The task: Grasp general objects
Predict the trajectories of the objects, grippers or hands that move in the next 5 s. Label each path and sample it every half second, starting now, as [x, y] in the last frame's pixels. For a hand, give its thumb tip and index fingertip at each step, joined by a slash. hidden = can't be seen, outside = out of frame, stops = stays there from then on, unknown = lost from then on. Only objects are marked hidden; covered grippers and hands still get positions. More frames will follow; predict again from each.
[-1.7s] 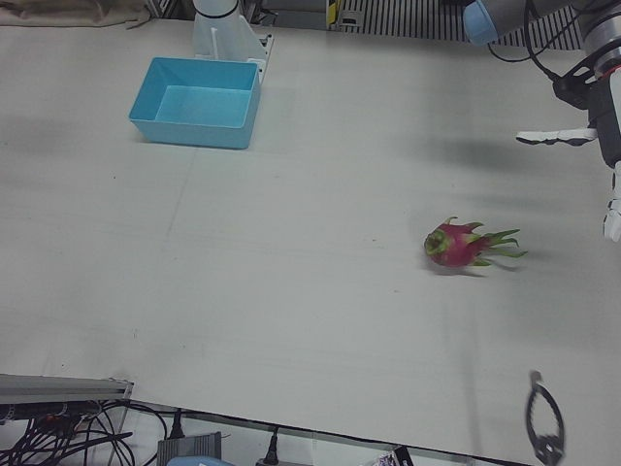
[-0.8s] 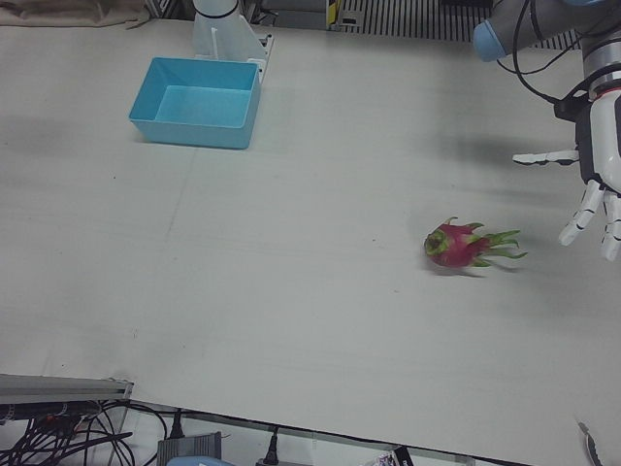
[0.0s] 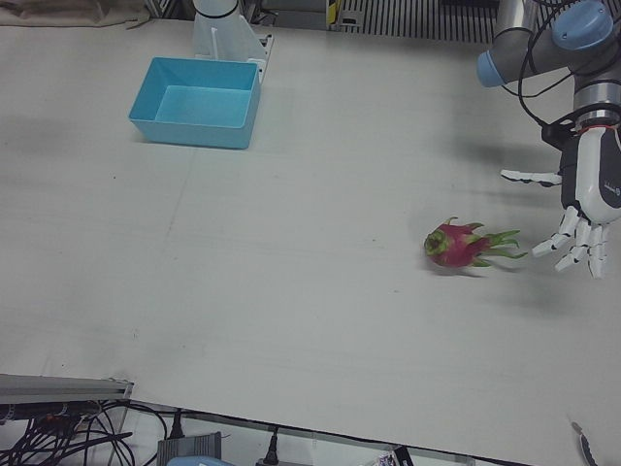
five-fingered robot hand: [501, 174]/[535, 253] [478, 175]/[516, 266] [455, 176]/[498, 279] [411, 196]/[446, 291] [389, 208]/[420, 294] [418, 201]/[452, 282] [433, 202]/[467, 279] [438, 210]/[469, 283] [430, 209]/[458, 281] [424, 211]/[453, 277] [421, 215]/[454, 273]

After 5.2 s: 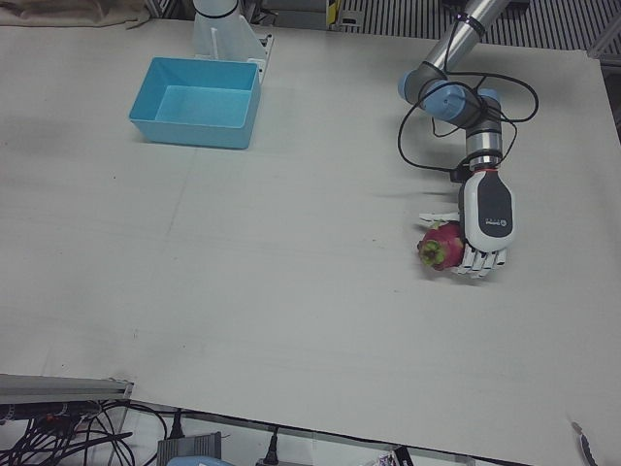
pink dragon fruit: [452, 245] [437, 235] [422, 225] [397, 206] [368, 183] [335, 136] [302, 87] [263, 57] [224, 29] [212, 20] [209, 19]
five-fingered robot hand: [419, 217]/[454, 271] [407, 211]/[439, 261] [396, 206]/[424, 251] [380, 184]/[391, 232] [363, 156]/[354, 211] [337, 108]/[316, 160] [311, 60]/[278, 107] [273, 33]/[240, 76] [234, 7]/[201, 48] [223, 0]/[188, 37] [224, 0]/[185, 34]

